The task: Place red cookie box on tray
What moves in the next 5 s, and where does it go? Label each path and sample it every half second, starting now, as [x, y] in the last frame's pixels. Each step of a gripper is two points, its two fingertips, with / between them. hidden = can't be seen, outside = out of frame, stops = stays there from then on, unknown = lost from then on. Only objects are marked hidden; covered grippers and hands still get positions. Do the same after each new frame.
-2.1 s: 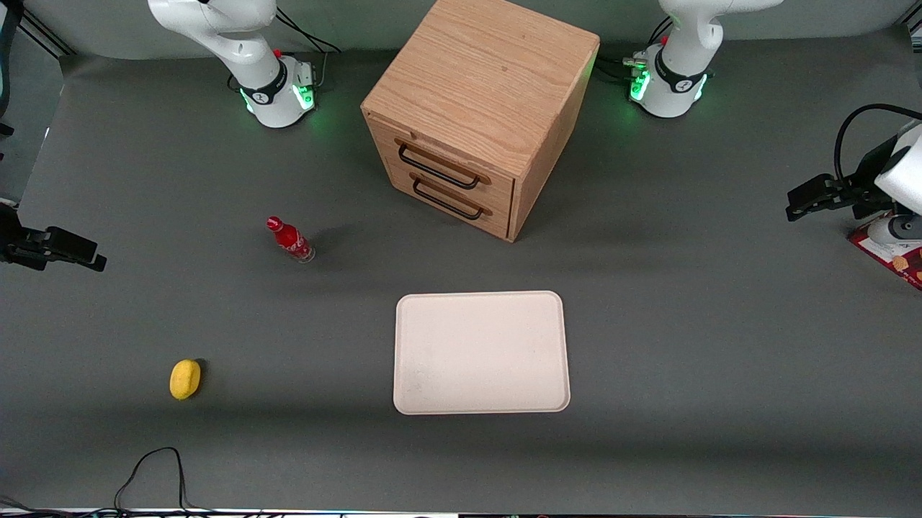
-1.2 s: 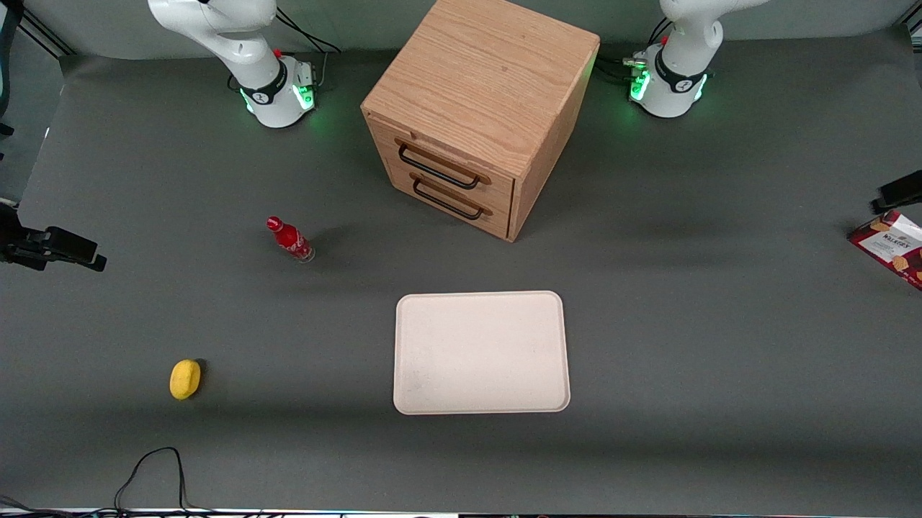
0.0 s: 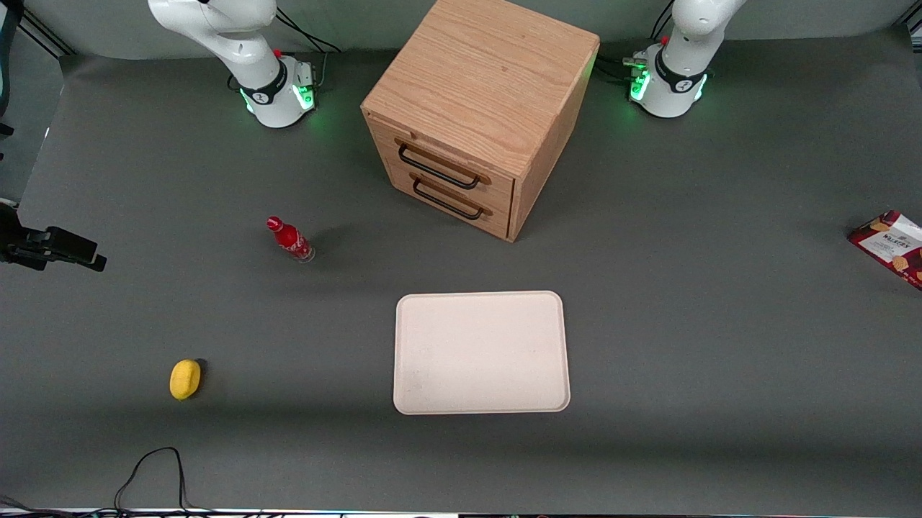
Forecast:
red cookie box: [899, 253] [899, 253] [899, 253] [899, 253] [899, 253] [899, 254] [898, 256] hidden hidden hidden [860, 223]
gripper: outside outside outside outside outside outside outside outside outside outside [904, 249]/[906, 248]

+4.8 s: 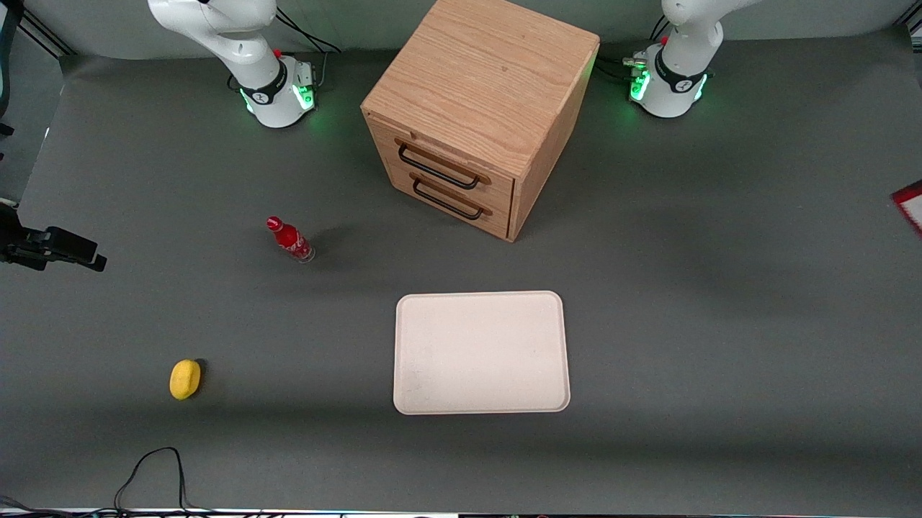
red cookie box: [921, 213] [790, 234] [660, 254] [598, 283] [565, 313] [557, 334] stops
gripper: outside [811, 254]/[813, 254] [661, 261]/[663, 261] [571, 257]/[573, 257] [557, 303]/[558, 303] [557, 337]/[558, 337] [552, 341]/[553, 341] [545, 341]/[558, 340] [541, 325]/[588, 321] [604, 256]/[663, 247] [718, 236]/[781, 229]

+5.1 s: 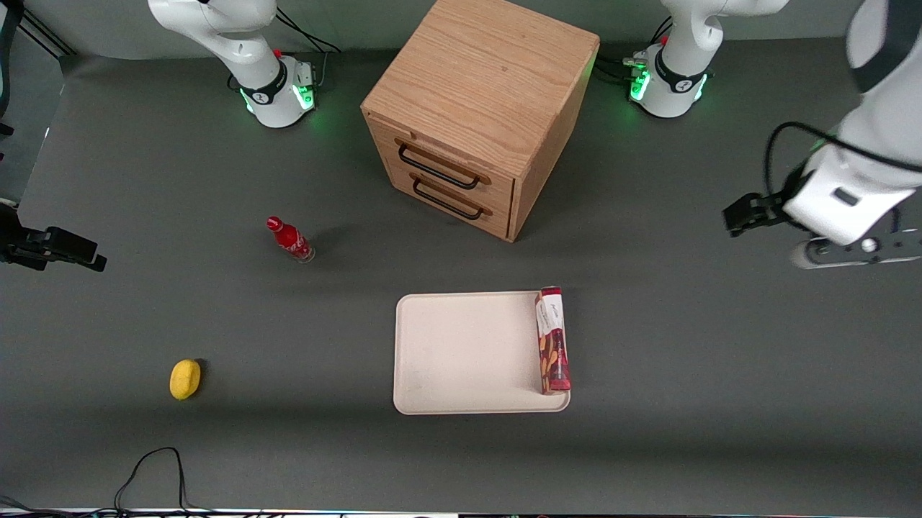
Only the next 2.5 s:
gripper: [733, 231]/[797, 225] [784, 226]/[848, 222] [790, 226]/[853, 222] [799, 222]/[861, 217] [792, 216]/[854, 213] [793, 217]/[854, 213]

